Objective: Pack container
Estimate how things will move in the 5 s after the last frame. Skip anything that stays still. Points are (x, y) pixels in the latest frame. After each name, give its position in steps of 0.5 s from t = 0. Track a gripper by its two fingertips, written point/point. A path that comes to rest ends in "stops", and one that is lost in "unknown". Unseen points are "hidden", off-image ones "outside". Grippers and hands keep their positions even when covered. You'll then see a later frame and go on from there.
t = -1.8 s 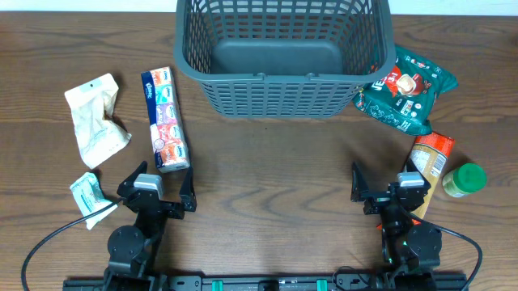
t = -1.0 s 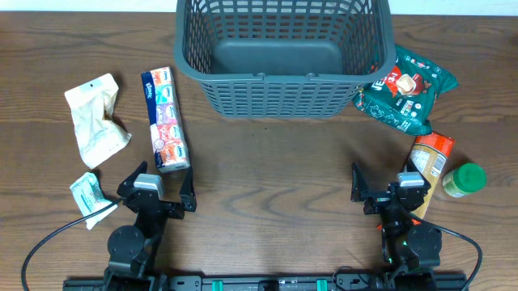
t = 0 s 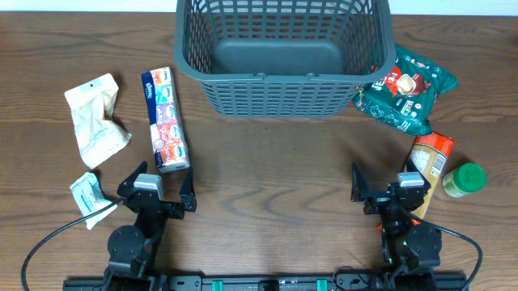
multicolour tissue pack: (165, 120) (165, 120) (165, 120) (165, 120) (165, 120) (165, 120) (165, 119) (158, 106) (182, 81) (229, 52) (275, 23)
left gripper: (145, 162)/(190, 167) (139, 162)/(186, 166) (141, 140)/(184, 140) (143, 116)/(181, 112) (141, 108)/(176, 102) (145, 117)/(183, 113) (148, 121)/(181, 119) (144, 110)/(173, 108) (168, 83)/(193, 87) (214, 48)/(233, 63) (259, 13)/(273, 39)
right gripper: (355, 162)/(409, 160) (352, 163)/(406, 159) (344, 167)/(395, 161) (336, 171)/(385, 162) (334, 171)/(382, 162) (333, 172)/(381, 162) stops

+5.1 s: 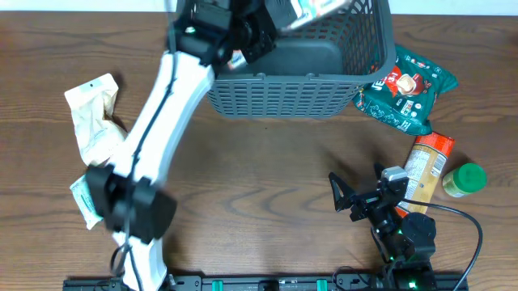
multicolour tissue pack: (287, 26) (281, 50) (288, 91) stops
cream paper pouch: (96, 120) (96, 120) (96, 120) (96, 120) (97, 120) (97, 120) (98, 120) (99, 118) (149, 79) (233, 15) (280, 19)
left gripper: (264, 18)/(277, 45) (265, 32)/(277, 60) (244, 29)/(256, 67) (144, 34)/(152, 72) (83, 50)/(95, 81) (83, 84)/(109, 96) (83, 118)/(124, 112) (90, 116)/(115, 111) (138, 77)/(154, 78) (213, 14)/(224, 24) (264, 13)/(274, 28)

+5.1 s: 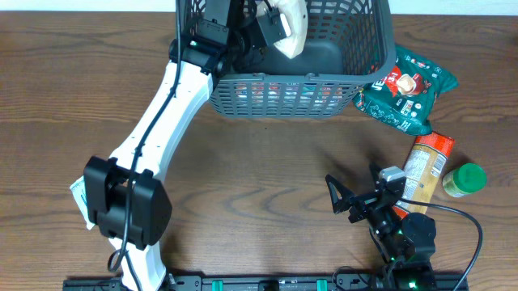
cream paper pouch: (288, 23) (261, 62) stops
small teal wipes packet: (92, 200) (92, 200) (92, 200) (92, 200) (92, 200) (92, 200) (92, 200) (92, 198) (93, 188) (94, 178) (94, 172)
left gripper: (274, 16)/(283, 32) (265, 28)/(274, 63) (240, 8)/(246, 39) (193, 55)/(203, 82) (146, 102)/(161, 126) (99, 149)/(118, 170) (94, 161)/(115, 181) (91, 170)/(111, 189) (91, 165)/(107, 182) (91, 160)/(103, 174) (116, 132)/(125, 145)

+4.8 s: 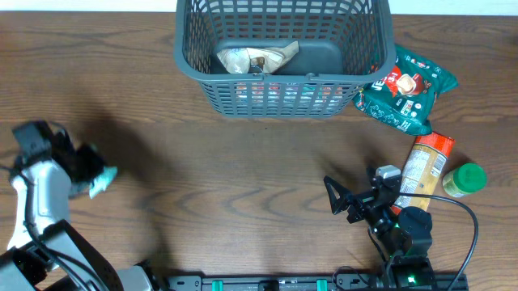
small teal wipes packet: (94, 172) hidden hidden hidden (257, 58) stops
left gripper: (91, 157)/(100, 170) (154, 95)/(163, 109) (217, 33)/(225, 48) (246, 45)/(254, 57) (248, 36)/(262, 59) (186, 26)/(189, 65) (105, 36)/(113, 75) (84, 40)/(97, 76) (94, 53)/(105, 86) (102, 60)/(112, 92) (109, 59)/(118, 92)
right gripper: (325, 177)/(370, 167) (325, 177)/(370, 167) (325, 177)/(370, 167) (328, 175)/(374, 167) (334, 171)/(381, 166) (363, 164)/(402, 168) (384, 162)/(390, 196) (426, 113)/(418, 147) (428, 89)/(423, 113) (425, 75)/(421, 92) (415, 77)/(410, 92)

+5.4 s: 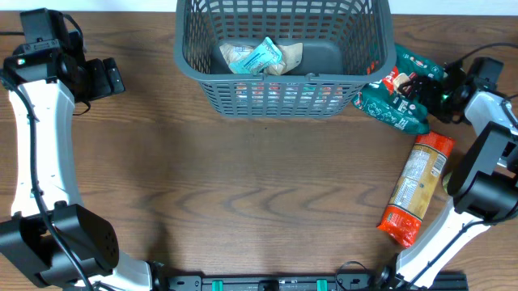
multicolour tissue pack: (288, 91) (288, 91) (288, 91) (288, 91) (288, 91) (288, 91) (288, 94) (290, 95) (301, 100) (311, 106) (316, 108)
cream paper pouch: (261, 60) (261, 60) (261, 60) (261, 60) (261, 60) (261, 60) (260, 61) (262, 62) (271, 63) (280, 64) (283, 65)
small teal wipes packet: (257, 58) (257, 58) (257, 58) (257, 58) (257, 58) (256, 59) (253, 65) (254, 66) (260, 71) (267, 77) (270, 79)
green Nescafe bag: (401, 89) (396, 84) (417, 81) (387, 62) (343, 39) (302, 25) (279, 45) (284, 47) (305, 56) (327, 65) (336, 69)
grey plastic basket: (283, 50) (283, 50) (283, 50) (283, 50) (283, 50) (283, 51) (284, 54) (287, 55) (304, 58) (320, 60) (326, 61)
right gripper: (406, 79)/(401, 92) (405, 80)/(401, 89) (428, 73)/(425, 82) (399, 53)/(398, 63) (357, 31)/(356, 40) (318, 20)/(318, 28) (300, 46)/(298, 55) (308, 44)/(307, 54) (349, 31)/(352, 50) (390, 18)/(396, 45) (415, 16)/(421, 46)

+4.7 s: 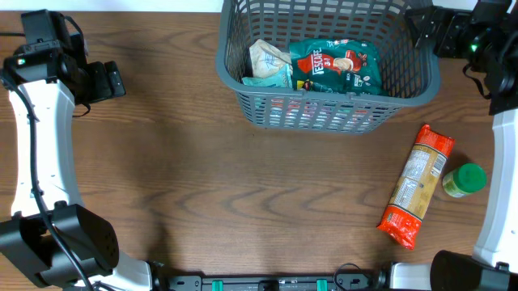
multicolour tissue pack: (316, 108) (316, 108) (316, 108) (316, 108) (313, 107) (305, 108) (289, 107) (281, 106) (273, 105) (268, 103) (260, 101)
cream paper pouch: (283, 65) (283, 65) (283, 65) (283, 65) (281, 64) (274, 63) (260, 61) (253, 60) (247, 59) (242, 58) (234, 57)
small teal wipes packet: (270, 79) (270, 79) (270, 79) (270, 79) (266, 78) (258, 77) (242, 75) (235, 73) (227, 71) (223, 70) (215, 70)
green Nescafe bag: (336, 69) (336, 69) (336, 69) (336, 69) (333, 69) (325, 69) (311, 66) (303, 65) (296, 64) (292, 63) (284, 62)
grey plastic basket: (326, 61) (326, 61) (326, 61) (326, 61) (324, 61) (315, 61) (295, 60) (286, 58) (276, 57) (270, 56) (260, 54)
right gripper: (406, 13)/(414, 44) (421, 18)/(426, 47) (448, 27)/(444, 47) (450, 36)/(438, 58) (447, 32)/(437, 54) (433, 34)/(430, 55) (414, 27)/(410, 53) (404, 24)/(400, 52) (394, 20)/(390, 50) (387, 17)/(385, 49) (376, 17)/(373, 49)

